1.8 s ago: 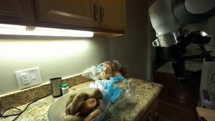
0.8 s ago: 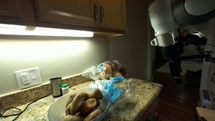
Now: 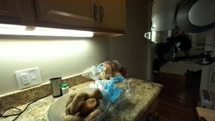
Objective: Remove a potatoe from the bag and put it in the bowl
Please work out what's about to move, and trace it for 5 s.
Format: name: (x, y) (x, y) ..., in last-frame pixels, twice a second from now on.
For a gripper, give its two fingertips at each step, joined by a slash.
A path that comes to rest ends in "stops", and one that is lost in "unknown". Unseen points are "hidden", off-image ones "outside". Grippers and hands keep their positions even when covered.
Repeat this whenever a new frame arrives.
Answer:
black robot gripper: (156, 76)/(157, 73) (153, 75)/(155, 73) (151, 76)/(153, 74) (148, 79)/(151, 76) (144, 80)/(148, 77) (139, 78)/(141, 76) (134, 77)/(136, 75) (128, 77)/(130, 75) (126, 78)/(129, 76) (124, 81)/(124, 78) (121, 83)/(120, 80)

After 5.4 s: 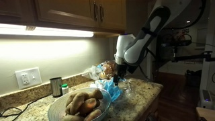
black robot gripper: (116, 86)/(118, 82) (116, 85)/(118, 82) (116, 85)/(118, 82) (117, 85)/(118, 83) (114, 85)/(115, 84) (113, 85)/(114, 84) (113, 85)/(114, 84) (111, 84)/(112, 84) (109, 85)/(111, 84) stops

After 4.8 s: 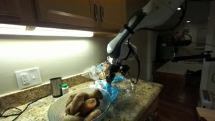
black robot gripper: (109, 85)/(110, 84) (108, 86)/(110, 85) (108, 87)/(109, 86) (107, 88)/(109, 87) (107, 88)/(110, 87) (107, 89)/(110, 87) (107, 89)/(111, 87) stops

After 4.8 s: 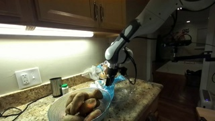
black robot gripper: (107, 91)/(111, 88) (107, 91)/(110, 88) (106, 92)/(110, 88) (105, 92)/(109, 89) (103, 93)/(108, 89) (103, 93)/(108, 89) (103, 93)/(108, 89) (103, 93)/(108, 89) (104, 93)/(107, 90) (104, 92)/(107, 90) (105, 91)/(108, 89)

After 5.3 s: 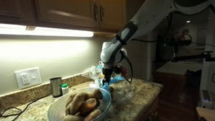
small brown potato: (110, 89) (113, 87) (115, 85) (113, 82) (109, 81) (104, 81) (99, 81) (97, 81) (94, 82) (91, 83) (88, 85)
black robot gripper: (106, 91)/(109, 89) (109, 89)/(112, 87) (111, 86)/(114, 84) (109, 84)/(112, 82) (105, 83)/(108, 81) (100, 83)/(103, 81) (95, 83)/(98, 81) (93, 84)/(96, 81) (91, 85)/(94, 82) (88, 86)/(91, 83) (85, 88)/(88, 85)

